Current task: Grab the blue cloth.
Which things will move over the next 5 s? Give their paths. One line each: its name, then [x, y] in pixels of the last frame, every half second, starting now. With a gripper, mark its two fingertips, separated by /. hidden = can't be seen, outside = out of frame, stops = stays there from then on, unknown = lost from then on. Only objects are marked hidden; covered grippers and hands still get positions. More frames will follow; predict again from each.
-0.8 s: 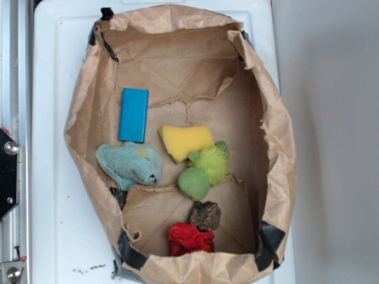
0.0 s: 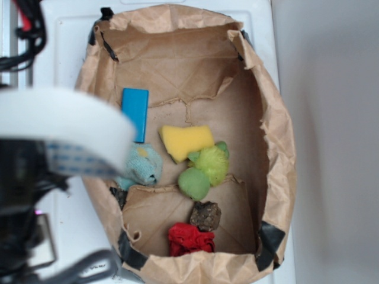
light blue cloth: [130, 164] [130, 164] [130, 164] [130, 164] [130, 164] [130, 164] [130, 164] hidden hidden [139, 167] [139, 166]
crumpled red cloth: [191, 240] [191, 240] [191, 240] [191, 240] [191, 240] [191, 240] [191, 240] [191, 240] [191, 240] [188, 241] [183, 243]
robot's right gripper: [37, 132]/[47, 228] [144, 109]/[166, 189] [188, 88]/[197, 154] [173, 104]/[176, 166] [174, 104]/[176, 167] [171, 110]/[172, 168] [162, 135]/[160, 193] [174, 153]/[172, 210] [180, 163]/[178, 218] [174, 170]/[173, 201] [174, 176]/[174, 192]

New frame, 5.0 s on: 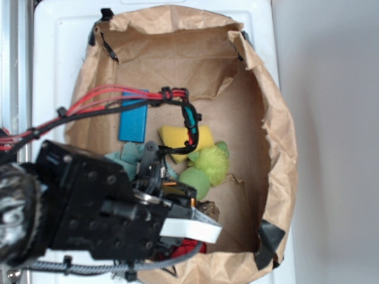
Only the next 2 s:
light blue cloth: [139, 166] [141, 157] [142, 149] [127, 142] [136, 158]
robot's right gripper: [174, 176]/[174, 192] [196, 150]/[198, 167] [200, 118]/[203, 136] [193, 109]/[195, 130] [208, 135]/[210, 158]

